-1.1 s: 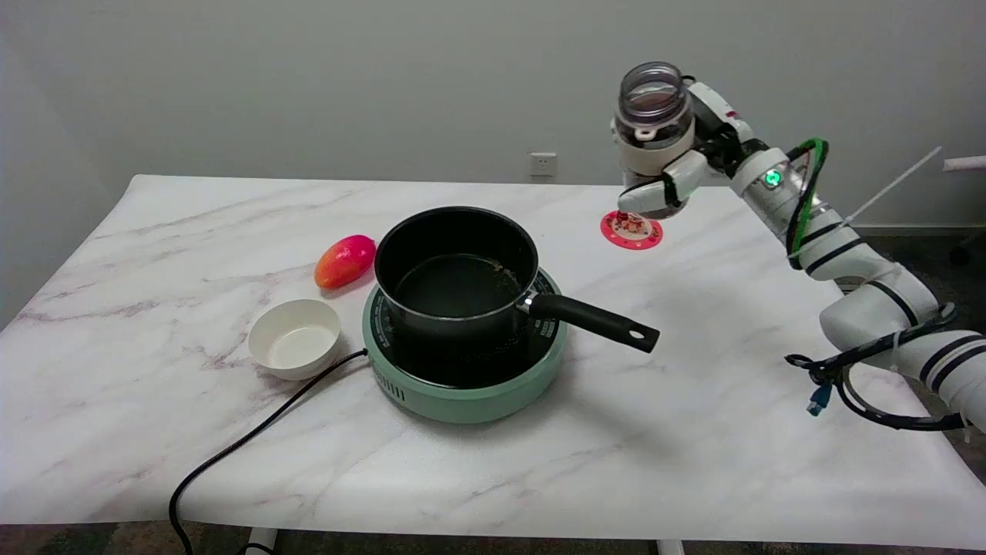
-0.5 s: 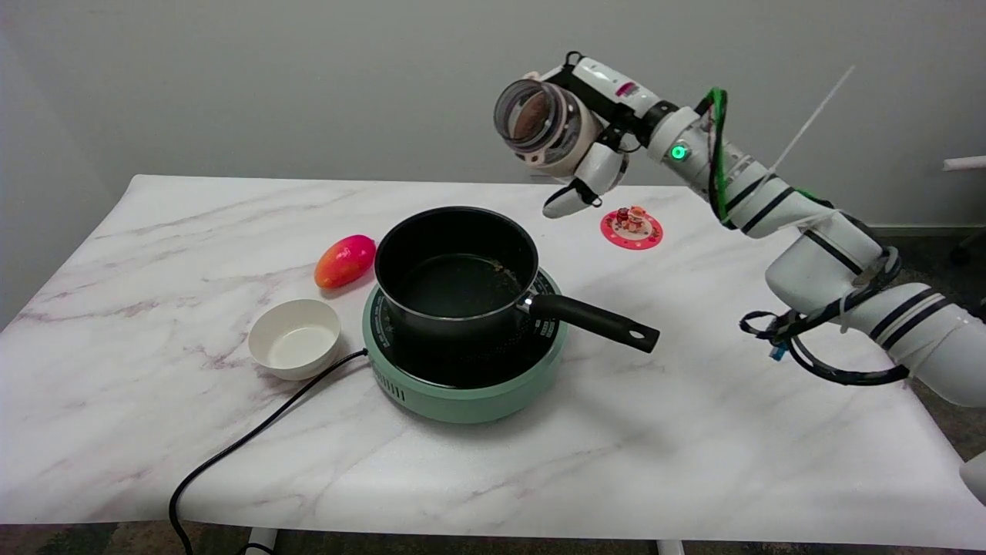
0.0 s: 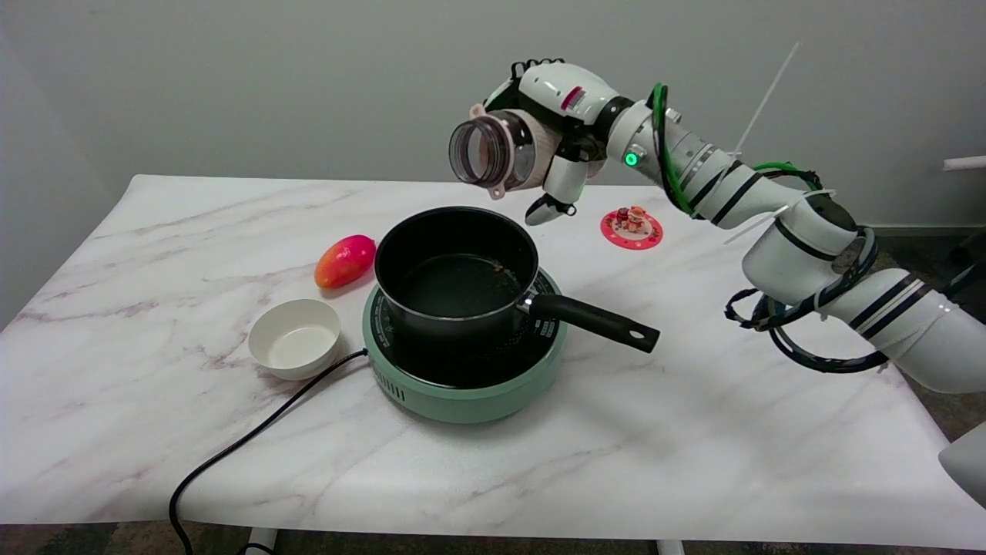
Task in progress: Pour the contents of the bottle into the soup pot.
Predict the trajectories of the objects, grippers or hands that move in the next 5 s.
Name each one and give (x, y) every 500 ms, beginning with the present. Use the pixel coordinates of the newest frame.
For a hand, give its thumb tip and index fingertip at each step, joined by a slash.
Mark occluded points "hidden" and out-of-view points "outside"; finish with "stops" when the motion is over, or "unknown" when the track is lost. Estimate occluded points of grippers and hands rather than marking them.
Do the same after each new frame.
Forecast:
clear bottle with pink sleeve: (527, 148) (532, 165) (538, 165) (540, 160) (533, 145) (528, 131) (528, 121) (528, 107) (524, 111) (520, 128) (516, 134)
white five-fingered robot hand: (528, 220)/(487, 111) (545, 230)/(493, 133) (558, 223)/(496, 139) (565, 213)/(493, 140) (561, 199)/(480, 129) (557, 185)/(473, 119) (556, 173)/(472, 111) (553, 160)/(468, 97) (550, 164)/(463, 103) (546, 180)/(459, 124) (545, 186)/(454, 131)

